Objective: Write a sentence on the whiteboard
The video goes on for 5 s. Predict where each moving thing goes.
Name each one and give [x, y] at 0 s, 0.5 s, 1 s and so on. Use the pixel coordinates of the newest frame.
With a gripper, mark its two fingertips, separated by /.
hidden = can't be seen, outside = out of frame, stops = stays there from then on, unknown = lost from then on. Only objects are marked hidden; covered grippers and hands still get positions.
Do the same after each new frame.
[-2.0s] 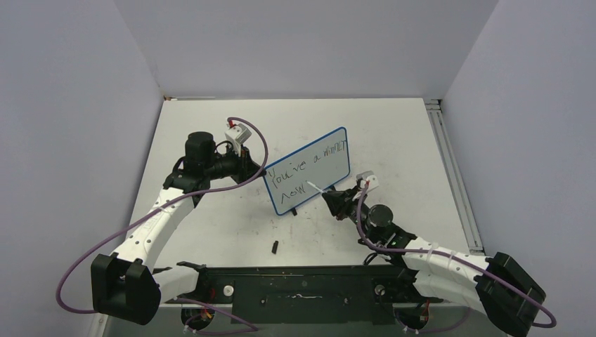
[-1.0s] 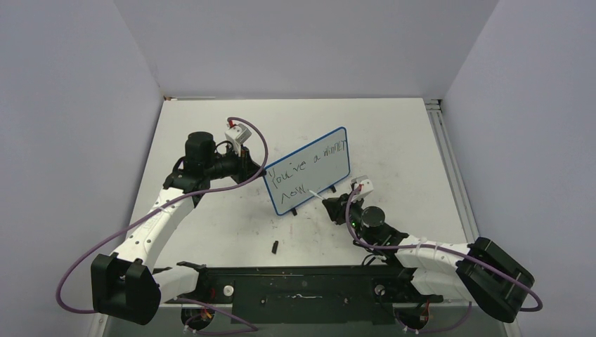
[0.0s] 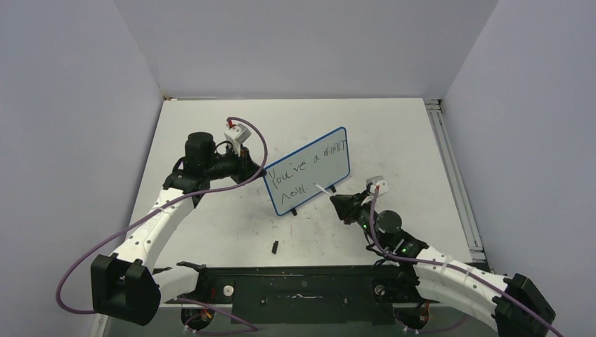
white marker pen: [332, 195] [339, 194] [346, 193] [347, 196] [347, 199] [344, 205] [343, 206] [342, 203] [340, 202] [330, 217] [326, 232]
black marker cap: [275, 247] [275, 247] [275, 247] hidden hidden hidden hidden hidden hidden [290, 240] [293, 242]
robot's left gripper: [265, 170]/[266, 171] [262, 175]/[266, 178] [252, 179]/[268, 188] [251, 199]/[270, 208] [267, 242]/[289, 246] [269, 246]/[281, 248] [270, 246]/[277, 249] [274, 244]/[276, 245] [292, 232]/[294, 233] [288, 239]/[289, 241] [291, 242]/[292, 244]
robot's right gripper: [332, 197]/[336, 195] [340, 195]/[345, 194] [344, 194]/[349, 192] [345, 192]/[349, 191] [346, 201]/[350, 199] [343, 206]/[347, 204] [342, 206]/[346, 205] [342, 207]/[346, 205] [344, 197]/[348, 196] [336, 215]/[337, 213] [329, 229]/[330, 227]

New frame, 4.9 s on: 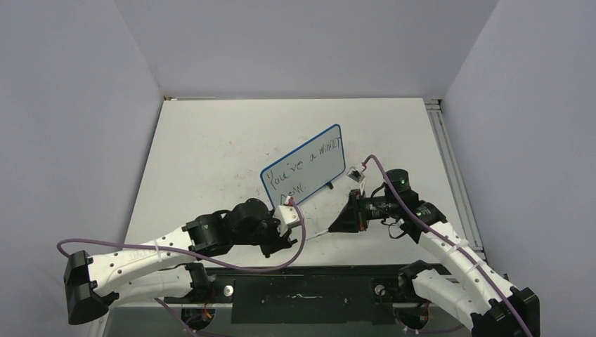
white marker pen: [326, 232] [325, 232] [323, 233] [321, 235] [319, 236] [316, 237] [313, 238] [310, 233] [313, 211] [309, 206] [308, 206]
black marker cap: [292, 242] [294, 243] [294, 244] [294, 244] [292, 246] [290, 246] [289, 246] [287, 238] [287, 210] [283, 205] [282, 204]
robot's left gripper: [290, 241]/[291, 244] [292, 244]/[293, 246] [292, 244]/[293, 247] [292, 244]/[293, 247] [293, 245]/[293, 247] [293, 244]/[294, 247] [289, 240]/[291, 247] [276, 206]/[292, 224] [272, 198]/[286, 203] [277, 202]/[283, 202] [275, 199]/[278, 199]
robot's right gripper: [329, 229]/[330, 227] [328, 229]/[329, 227] [326, 231]/[327, 229] [326, 232]/[326, 231] [323, 233]/[324, 231] [318, 236]/[318, 234] [314, 237]/[314, 236] [312, 230]/[312, 229] [314, 210]/[314, 207] [310, 207]/[310, 204] [310, 206]/[310, 203]

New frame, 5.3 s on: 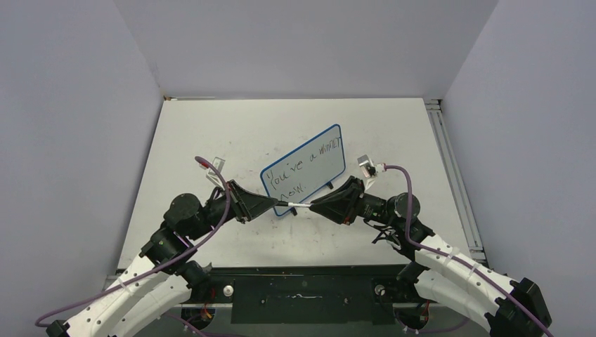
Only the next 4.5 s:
white marker pen: [308, 206] [308, 201] [306, 198] [306, 195] [307, 195] [309, 212] [310, 235] [299, 243] stops
black marker cap: [282, 203] [282, 198] [279, 193] [279, 190] [280, 191] [286, 210] [291, 235] [282, 236] stops
robot's left gripper: [276, 199]/[277, 199] [276, 194]/[277, 194] [275, 189]/[275, 189] [275, 187]/[276, 188] [276, 184]/[277, 184] [263, 185]/[278, 189] [217, 165]/[241, 166] [200, 171]/[226, 171] [184, 172]/[213, 165] [176, 168]/[206, 161]
robot's right gripper: [310, 206]/[310, 203] [309, 202]/[310, 198] [306, 198]/[306, 194] [305, 196]/[306, 192] [306, 193]/[306, 190] [313, 209]/[316, 207] [309, 235]/[312, 233] [297, 235]/[318, 225] [341, 192]/[368, 190] [366, 177]/[396, 178]

